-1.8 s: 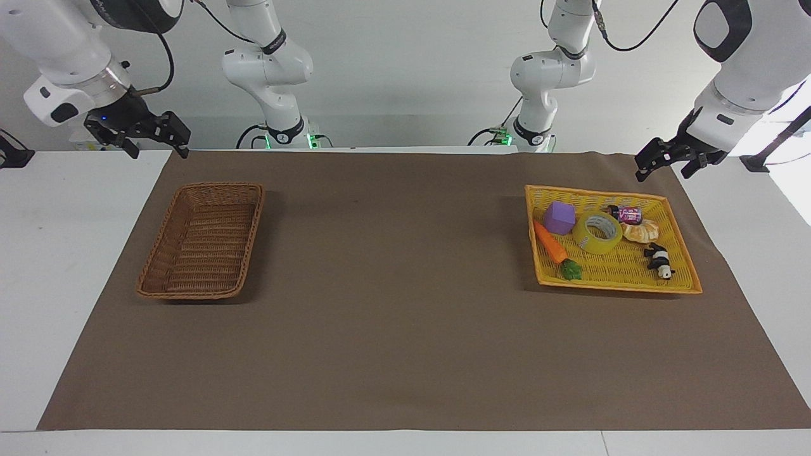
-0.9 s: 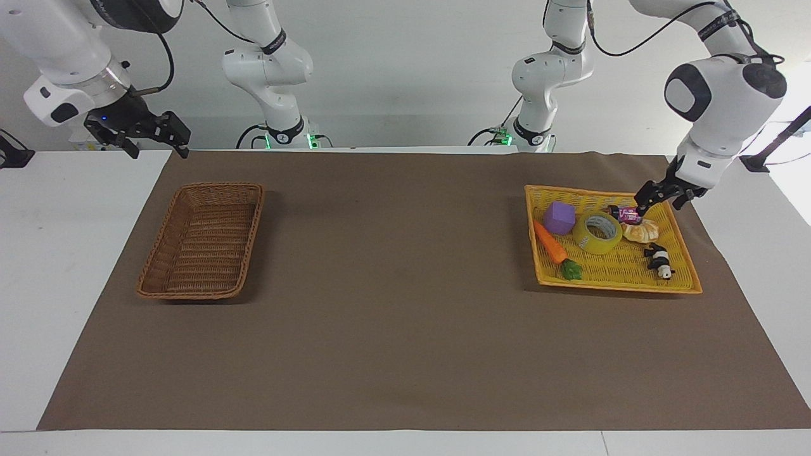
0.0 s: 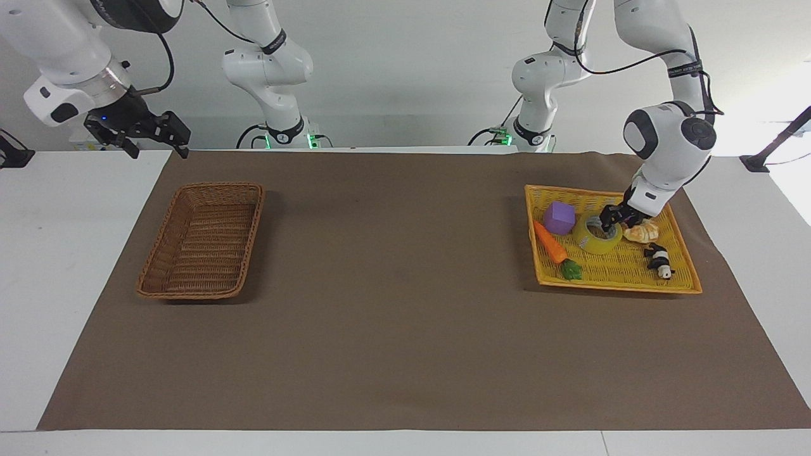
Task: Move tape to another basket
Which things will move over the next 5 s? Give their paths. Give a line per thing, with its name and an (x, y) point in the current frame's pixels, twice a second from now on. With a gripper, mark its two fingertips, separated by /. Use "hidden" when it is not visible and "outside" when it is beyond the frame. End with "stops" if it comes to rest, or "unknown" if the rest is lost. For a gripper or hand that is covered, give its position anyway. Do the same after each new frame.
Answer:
yellow tape roll: (598, 232) (597, 232) (596, 230) (615, 225) (556, 221) (495, 217) (462, 207) (459, 206) stops
robot's left gripper: (607, 230)/(630, 226) (604, 232)/(618, 230) (606, 232)/(613, 231) (630, 229)/(638, 228) (569, 225)/(577, 223) (499, 219)/(508, 218) (476, 211)/(485, 211) (474, 213)/(482, 212) (472, 212)/(480, 211) stops
robot's right gripper: (137, 154)/(184, 154) (137, 154)/(184, 154) (137, 154)/(184, 154) (137, 154)/(184, 154) (137, 154)/(184, 154) (137, 154)/(184, 154) (174, 163)/(216, 155) (302, 202)/(325, 179) (399, 235)/(419, 213) (421, 228)/(439, 207) (423, 220)/(440, 200)

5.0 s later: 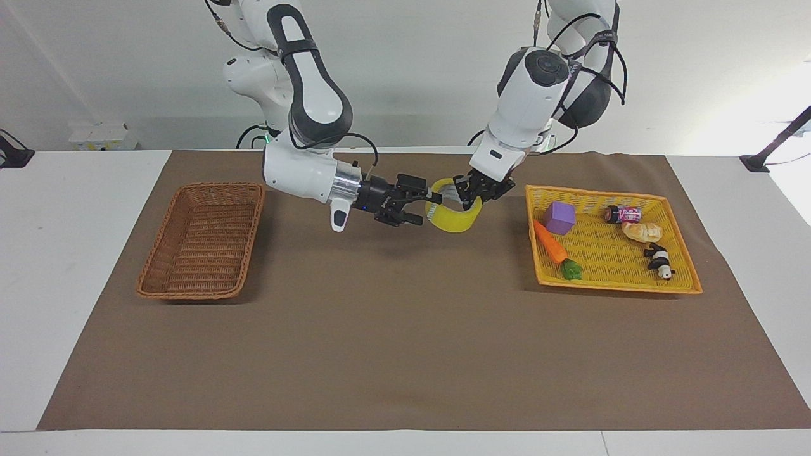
yellow tape roll: (454, 205) (454, 205) (454, 207) (449, 219) (412, 215) (359, 221) (297, 229) (222, 231) (212, 225) (206, 231) (203, 234)
robot's left gripper: (467, 210)/(475, 210) (467, 211)/(475, 210) (467, 211)/(479, 210) (553, 207)/(586, 200) (641, 209)/(672, 204) (669, 204)/(699, 195) (651, 185)/(690, 178) (649, 188)/(688, 180) (643, 188)/(683, 182) (640, 193)/(680, 187) (638, 193)/(678, 188)
robot's right gripper: (423, 220)/(440, 200) (430, 215)/(441, 203) (431, 214)/(441, 203) (431, 211)/(441, 200) (391, 208)/(401, 196) (327, 210)/(336, 199) (282, 221)/(290, 211) (198, 220)/(206, 213) (194, 216)/(202, 207) (191, 223)/(203, 211) (148, 218)/(176, 200)

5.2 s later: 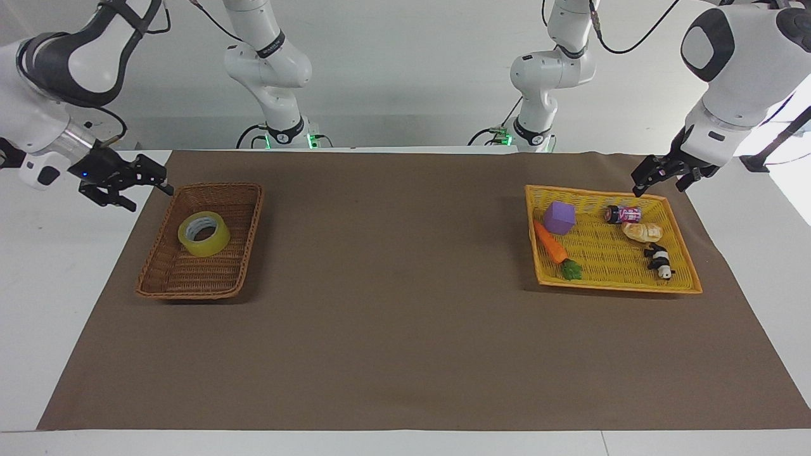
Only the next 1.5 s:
robot's right gripper: (136, 208)/(171, 193) (125, 169)/(168, 165) (113, 149)/(158, 147) (132, 160)/(177, 160)

